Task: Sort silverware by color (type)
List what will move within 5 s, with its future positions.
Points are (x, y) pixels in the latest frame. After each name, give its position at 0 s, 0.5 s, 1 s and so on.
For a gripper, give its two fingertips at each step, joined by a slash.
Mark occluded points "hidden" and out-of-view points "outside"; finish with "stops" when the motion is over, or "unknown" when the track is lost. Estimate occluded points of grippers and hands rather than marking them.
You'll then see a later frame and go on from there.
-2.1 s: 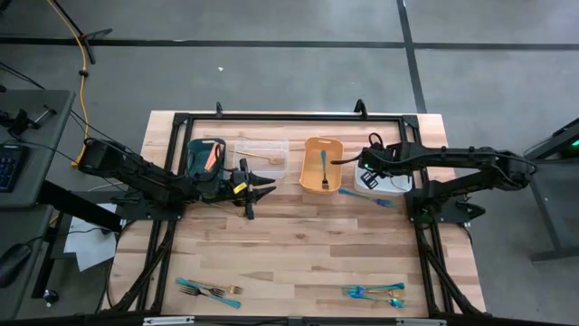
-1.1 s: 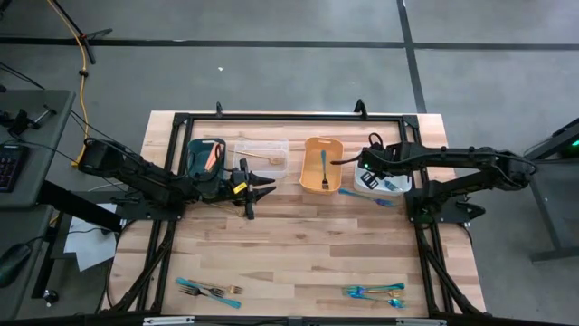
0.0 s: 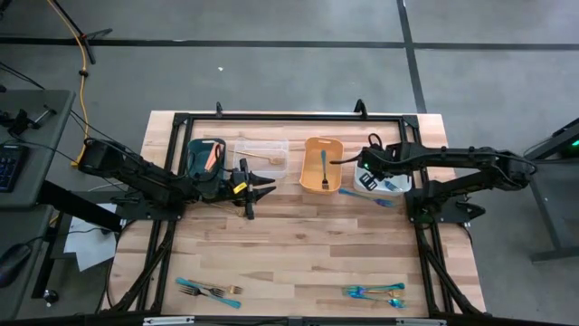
robot's left gripper: (275, 181)/(276, 187) (275, 181)/(276, 186) (275, 181)/(276, 186) (275, 180)/(276, 186) (275, 182)/(276, 188) (276, 185)/(276, 191) (275, 201)/(275, 210) (249, 224)/(248, 238) (251, 213)/(253, 225) (249, 206)/(252, 218) (249, 213)/(249, 214)
robot's right gripper: (377, 170)/(379, 168) (371, 169)/(371, 169) (362, 159)/(362, 159) (362, 156)/(362, 156) (339, 195)/(339, 195) (319, 203)/(319, 203) (316, 193)/(316, 193) (317, 190)/(317, 190) stops

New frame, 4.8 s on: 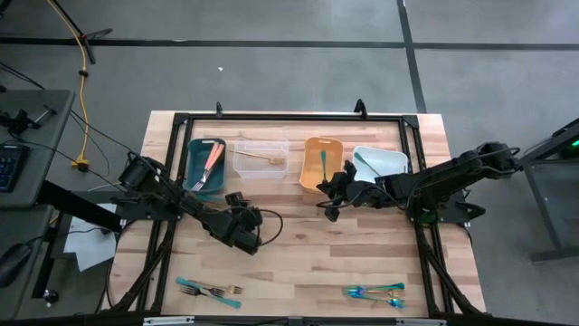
robot's left gripper: (248, 206)/(250, 213) (256, 228)/(256, 229) (277, 212)/(277, 212) (269, 187)/(269, 187) (268, 169)/(268, 169) (277, 144)/(277, 144) (282, 148)/(282, 148) (280, 143)/(283, 148) (273, 154)/(276, 163) (264, 188)/(264, 199) (264, 191)/(264, 202)

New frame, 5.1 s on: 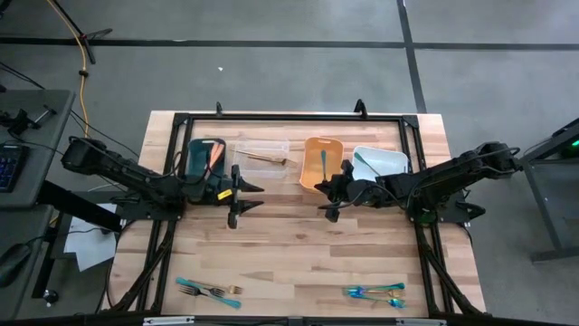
robot's left gripper: (264, 191)/(264, 202) (264, 191)/(264, 202) (250, 192)/(253, 200) (251, 198)/(253, 207) (246, 200)/(248, 209) (247, 205)/(247, 208) (253, 209)/(253, 209) (277, 222)/(277, 222) (280, 207)/(280, 207) (271, 195)/(271, 195) (278, 194)/(278, 194)
robot's right gripper: (315, 186)/(315, 186) (315, 186)/(315, 186) (315, 186)/(315, 186) (315, 186)/(315, 186) (315, 188)/(315, 188) (315, 189)/(315, 189) (315, 189)/(315, 189) (315, 189)/(315, 189) (309, 193)/(309, 193) (292, 198)/(293, 198) (279, 210)/(280, 197)

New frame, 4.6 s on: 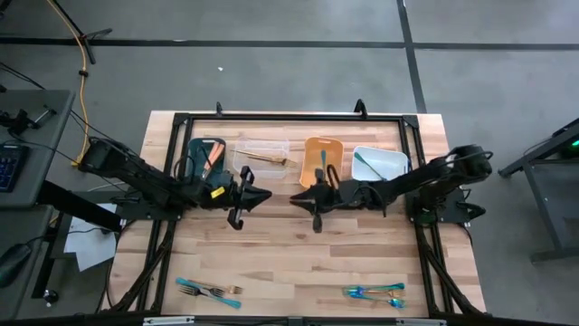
black fork with teal handle: hidden hidden (284, 200) (285, 199) (295, 194) (324, 182) (333, 180) (333, 180) (333, 177) (338, 154) (349, 122)
robot's left gripper: (272, 194)/(272, 194) (279, 195)/(279, 195) (287, 196)/(287, 196) (287, 195)/(286, 197) (262, 182)/(261, 190) (255, 185)/(255, 196) (255, 185)/(255, 195) (255, 185)/(255, 195) (255, 185)/(255, 196) (253, 169)/(257, 179) (246, 143)/(252, 151)
robot's right gripper: (290, 202)/(290, 199) (278, 210)/(279, 197) (277, 209)/(278, 198) (278, 204)/(278, 203) (292, 195)/(292, 195) (324, 181)/(324, 181) (329, 181)/(329, 181) (329, 181)/(329, 181) (328, 181)/(328, 181) (336, 148)/(336, 148) (346, 116)/(346, 116)

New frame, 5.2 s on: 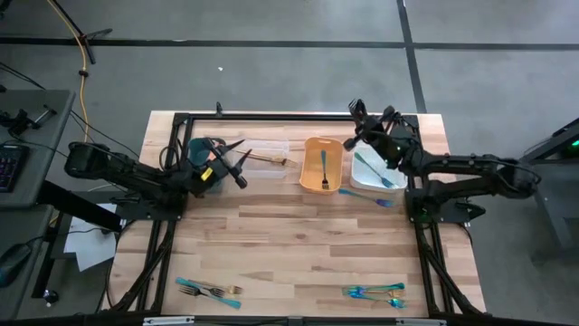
black fork with teal handle: (352, 113) (336, 132) (321, 151) (319, 161) stops
robot's left gripper: (245, 141)/(252, 149) (245, 140)/(251, 148) (248, 151)/(254, 160) (247, 164)/(251, 173) (243, 169)/(246, 179) (242, 173)/(246, 183) (262, 191)/(261, 201) (267, 201)/(265, 211) (267, 197)/(266, 207) (267, 197)/(266, 207) (266, 209)/(263, 219)
robot's right gripper: (350, 110)/(350, 110) (335, 128)/(335, 128) (319, 155)/(319, 155) (318, 167)/(318, 167) (316, 169)/(319, 168) (324, 180)/(327, 175) (320, 183)/(321, 177) (312, 191)/(313, 185) stops

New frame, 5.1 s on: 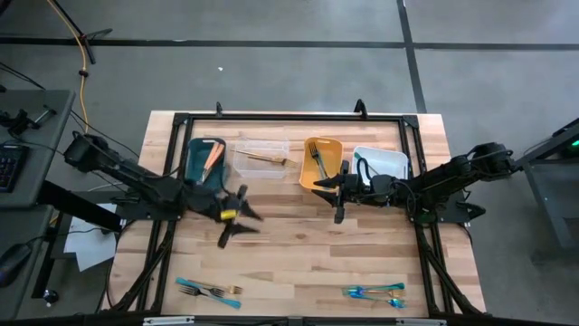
gold fork: (218, 287) (218, 287) (218, 287) (218, 287) (218, 287) (218, 285) (230, 261) (242, 237) (269, 203) (273, 194) (273, 192)
robot's left gripper: (263, 221)/(260, 231) (235, 267)/(232, 277) (219, 273)/(216, 284) (218, 275)/(216, 285) (217, 276)/(215, 286) (217, 272)/(215, 280) (219, 268)/(219, 268) (246, 235)/(246, 235) (276, 203)/(276, 203) (275, 197)/(276, 197) (276, 194)/(276, 195)

